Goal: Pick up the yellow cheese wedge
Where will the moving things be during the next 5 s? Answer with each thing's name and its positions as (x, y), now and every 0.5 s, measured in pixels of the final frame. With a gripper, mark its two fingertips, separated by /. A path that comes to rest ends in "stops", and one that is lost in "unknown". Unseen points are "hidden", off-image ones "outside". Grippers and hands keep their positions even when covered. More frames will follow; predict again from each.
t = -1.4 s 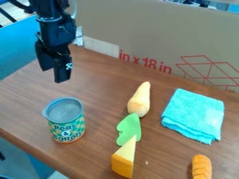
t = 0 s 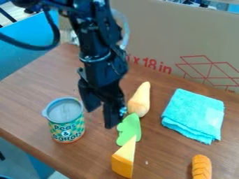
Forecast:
yellow cheese wedge: (124, 158) (124, 158) (124, 158) (124, 158) (124, 158) (124, 158) (122, 156) (113, 139) (94, 82) (69, 64) (63, 62)
black robot gripper: (92, 110)/(111, 127) (112, 131)/(132, 154) (103, 130)/(122, 149) (105, 128)/(126, 148) (112, 136)/(134, 155) (120, 145)/(142, 163) (123, 148)/(140, 163) (118, 134)/(128, 143) (98, 77)/(109, 85) (73, 60)/(82, 66) (66, 60)/(74, 65)

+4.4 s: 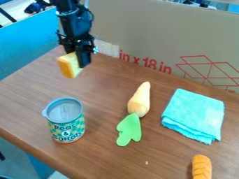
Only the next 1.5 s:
yellow cheese wedge: (71, 64) (64, 62) (57, 64) (48, 71)
black robot gripper: (74, 61)/(83, 67) (67, 60)/(75, 65) (59, 62)/(67, 67) (50, 69)/(58, 74)

